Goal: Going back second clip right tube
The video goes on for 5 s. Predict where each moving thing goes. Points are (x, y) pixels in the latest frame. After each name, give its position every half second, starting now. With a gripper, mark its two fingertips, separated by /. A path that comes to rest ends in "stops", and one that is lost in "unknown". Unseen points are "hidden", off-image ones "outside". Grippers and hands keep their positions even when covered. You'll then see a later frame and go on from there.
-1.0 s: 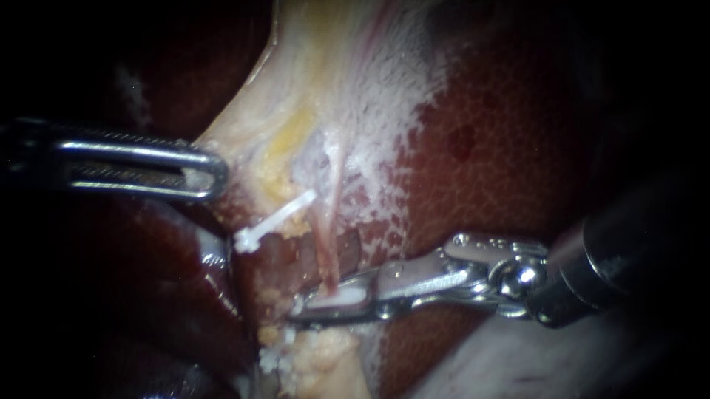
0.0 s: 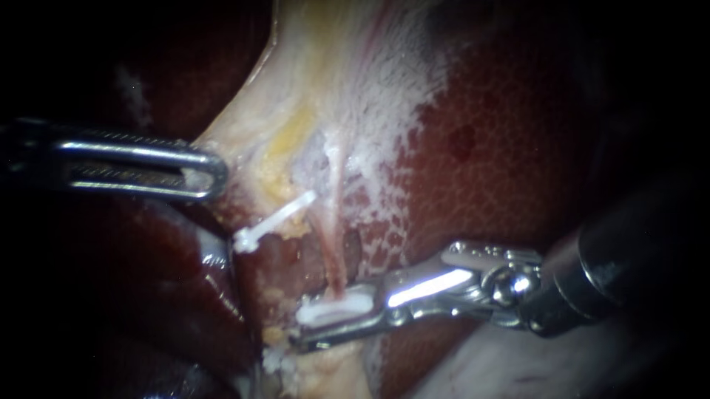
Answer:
white surgical clip: (335, 307) (339, 307) (343, 307) (337, 305) (325, 307) (315, 304) (318, 302) (321, 300) (325, 296) (329, 292) (330, 291)
white surgical clip: (275, 221) (273, 221) (270, 222) (269, 221) (268, 219) (261, 211) (251, 196) (251, 195) (252, 194) stops
thin pink tube: (332, 258) (335, 257) (339, 256) (334, 256) (322, 257) (313, 254) (317, 250) (319, 249) (322, 248) stops
left gripper: (224, 168)/(226, 183) (221, 168)/(223, 183) (218, 168)/(220, 183) (217, 168)/(220, 183) (217, 165)/(219, 180) (213, 153)/(215, 167) (204, 134)/(206, 148) (204, 133)/(206, 148) (205, 135)/(207, 149) (206, 138)/(209, 153) (207, 141)/(209, 156)
right gripper: (298, 319)/(294, 345) (314, 304)/(306, 349) (329, 288)/(318, 354) (319, 284)/(314, 355) (299, 292)/(294, 362) (289, 292)/(290, 365) (286, 289)/(289, 363) (281, 282)/(283, 357) (298, 268)/(299, 344) (331, 250)/(331, 326) (371, 227)/(374, 306)

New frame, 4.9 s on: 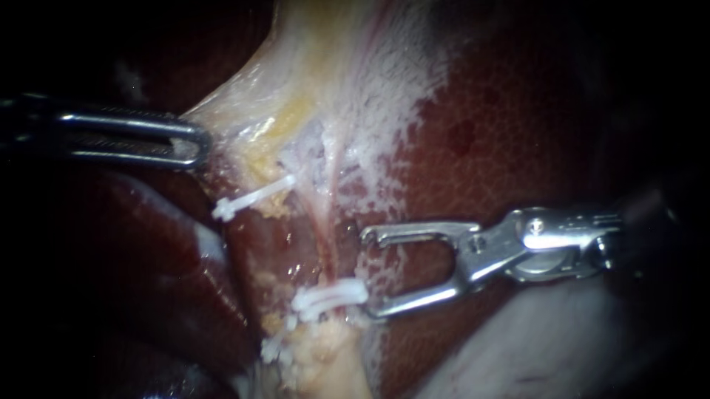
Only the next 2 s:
white surgical clip: (330, 292) (332, 290) (336, 290) (342, 290) (347, 289)
white surgical clip: (255, 197) (257, 199) (264, 203) (301, 210) (331, 215)
thin pink tube: (327, 247) (330, 247) (335, 247) (345, 248) (353, 249)
pale gallbladder tissue: (308, 99) (309, 100) (313, 102) (325, 103) (335, 104)
left gripper: (206, 141)/(209, 155) (209, 144)/(211, 158) (215, 149)/(217, 163) (255, 166)/(255, 181) (287, 181)/(285, 195)
right gripper: (362, 234)/(364, 311) (407, 199)/(414, 285) (419, 198)/(426, 286) (424, 200)/(431, 287) (428, 201)/(435, 287)

